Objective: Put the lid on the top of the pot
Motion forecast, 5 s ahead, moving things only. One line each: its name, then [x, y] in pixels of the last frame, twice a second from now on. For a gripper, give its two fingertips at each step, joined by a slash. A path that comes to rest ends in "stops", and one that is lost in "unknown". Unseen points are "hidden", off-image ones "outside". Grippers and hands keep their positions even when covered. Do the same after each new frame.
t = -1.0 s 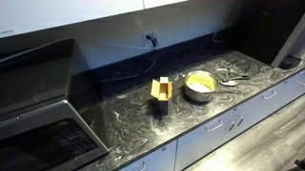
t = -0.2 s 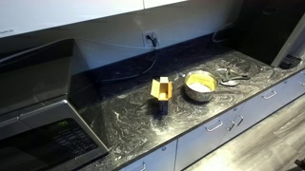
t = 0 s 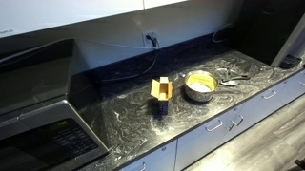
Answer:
glass pot lid with black handle: [228, 77] [228, 77] [228, 77] [228, 77] [228, 77] [228, 77] [228, 77] [228, 77] [229, 77] [228, 75] [234, 66]
gripper: outside/[303, 66] [279, 40]/[261, 43] [266, 42]/[249, 45] [262, 47]/[245, 48] [248, 58]/[232, 58] [241, 62]/[226, 62] [238, 66]/[223, 66] [239, 70]/[226, 71] [233, 71]/[229, 71] [232, 70]/[230, 70] [239, 58]/[236, 58]

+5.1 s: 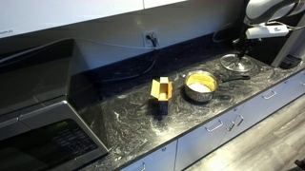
glass pot lid with black handle: [236, 63] [233, 67] [223, 73] [214, 77] [208, 77] [204, 77] [202, 79] stops
gripper: [242, 55]/[239, 56] [242, 56]/[240, 57] [230, 65]/[227, 66] [220, 69]/[218, 70] [214, 67]/[212, 68] [209, 69]/[207, 70] [206, 71]/[204, 72] [205, 73]/[204, 74] [207, 71]/[202, 75] [214, 62]/[202, 69] [234, 45]/[220, 53]

